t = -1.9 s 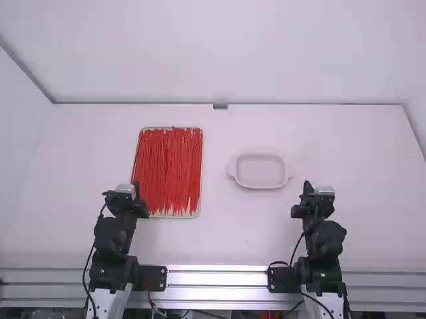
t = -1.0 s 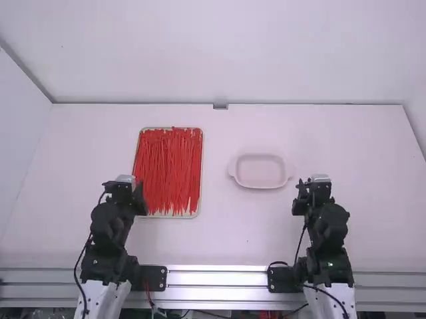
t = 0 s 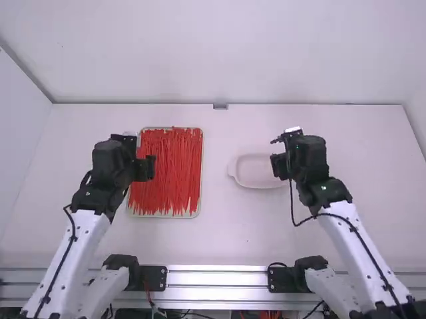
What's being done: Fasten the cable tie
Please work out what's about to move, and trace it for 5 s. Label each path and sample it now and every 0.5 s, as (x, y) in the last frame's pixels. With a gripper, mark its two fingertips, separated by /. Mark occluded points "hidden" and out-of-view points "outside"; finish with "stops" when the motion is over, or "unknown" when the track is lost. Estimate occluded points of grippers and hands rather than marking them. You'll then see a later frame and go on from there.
robot's left gripper: (132, 156)/(155, 157) (132, 149)/(160, 149) (133, 146)/(162, 146) (127, 133)/(157, 132) (131, 132)/(159, 131) (131, 137)/(157, 136) (131, 142)/(155, 140) (134, 147)/(153, 145) (138, 144)/(150, 143) (138, 145)/(150, 144) (134, 146)/(144, 144)
robot's right gripper: (274, 155)/(298, 148) (263, 156)/(291, 148) (244, 165)/(270, 152) (240, 163)/(266, 150) stops

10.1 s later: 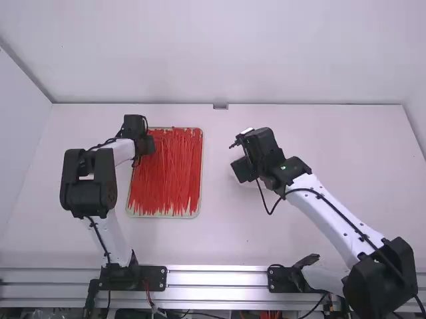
red cable tie: (136, 170) (136, 170) (137, 168) (137, 166) (138, 158) (138, 133) (132, 139) (146, 141) (164, 142) (181, 147) (192, 142)
robot's left gripper: (143, 146)/(147, 146) (144, 146)/(146, 146) (144, 146)/(146, 145) (145, 145)/(145, 145) (142, 128)/(143, 128) (127, 87)/(128, 87) (118, 85)/(119, 85) (139, 104)/(140, 104) (162, 104)/(162, 104) (179, 109)/(180, 109) (191, 101)/(191, 102)
robot's right gripper: (237, 165)/(263, 150) (237, 165)/(263, 150) (237, 165)/(263, 150) (237, 165)/(263, 150) (237, 165)/(263, 150) (237, 163)/(262, 148) (232, 153)/(259, 140) (216, 142)/(242, 129) (213, 132)/(239, 121) (203, 131)/(226, 116) (188, 132)/(209, 113)

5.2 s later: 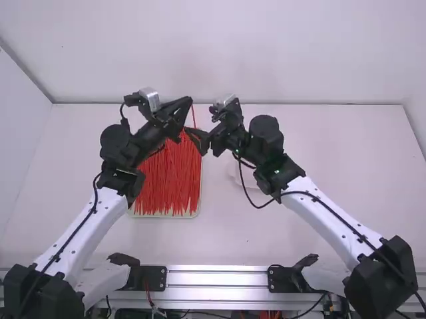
red cable tie: (196, 140) (199, 138) (205, 139) (216, 135) (224, 132) (225, 135) (221, 139) (218, 139) (216, 139) (213, 131) (208, 117)
robot's left gripper: (190, 99)/(191, 99) (192, 97)/(193, 98) (193, 98)/(193, 99) (183, 94)/(202, 108) (181, 95)/(193, 122) (195, 82)/(196, 119) (221, 94)/(216, 119) (222, 103)/(220, 111) (221, 108)/(221, 108) (211, 93)/(211, 93) (205, 76)/(205, 76)
robot's right gripper: (186, 128)/(209, 109) (193, 119)/(207, 109) (198, 115)/(198, 115) (204, 114)/(204, 114) (215, 113)/(215, 113) (221, 118)/(221, 118) (216, 119)/(216, 119) (214, 119)/(214, 119) (211, 122)/(212, 119) (210, 137)/(218, 115) (209, 150)/(215, 128)

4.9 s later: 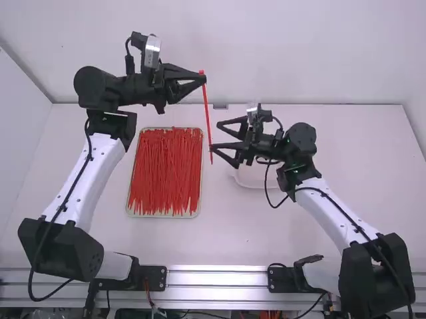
red cable tie: (208, 117) (208, 115) (208, 114) (208, 112) (226, 99) (244, 85) (260, 73) (263, 74) (255, 83) (248, 93) (240, 98)
robot's left gripper: (205, 78)/(205, 78) (204, 75)/(204, 75) (204, 75)/(204, 75) (204, 74)/(204, 74) (197, 61)/(201, 82) (188, 59)/(198, 76) (181, 54)/(195, 68) (179, 52)/(194, 65) (190, 57)/(203, 68) (214, 66)/(224, 79) (220, 65)/(226, 74)
robot's right gripper: (211, 146)/(217, 125) (207, 155)/(213, 137) (208, 148)/(211, 138) (210, 143)/(210, 143) (217, 135)/(217, 135) (236, 120)/(236, 120) (249, 105)/(249, 105) (257, 109)/(257, 109) (255, 121)/(255, 121) (254, 129)/(254, 129) (244, 133)/(244, 133)

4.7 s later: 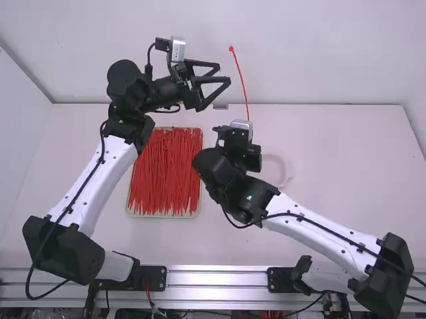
red cable tie: (245, 96) (237, 99) (232, 100) (229, 101) (226, 101) (214, 100) (204, 104) (203, 116) (202, 122) (201, 127) (201, 129)
robot's left gripper: (219, 66)/(229, 80) (220, 64)/(226, 72) (218, 59)/(223, 64) (219, 60)/(221, 61) (220, 62)/(220, 62) (211, 63)/(211, 63) (201, 72)/(201, 72) (205, 89)/(205, 89) (205, 94)/(205, 94) (205, 101)/(205, 101) (205, 100)/(205, 100)
robot's right gripper: (251, 130)/(251, 130) (242, 133)/(242, 133) (239, 134)/(239, 134) (237, 134)/(237, 134) (228, 133)/(239, 133) (201, 133)/(235, 123) (212, 126)/(243, 107) (220, 135)/(238, 112) (221, 139)/(236, 121) (224, 159)/(226, 129) (225, 158)/(228, 127)

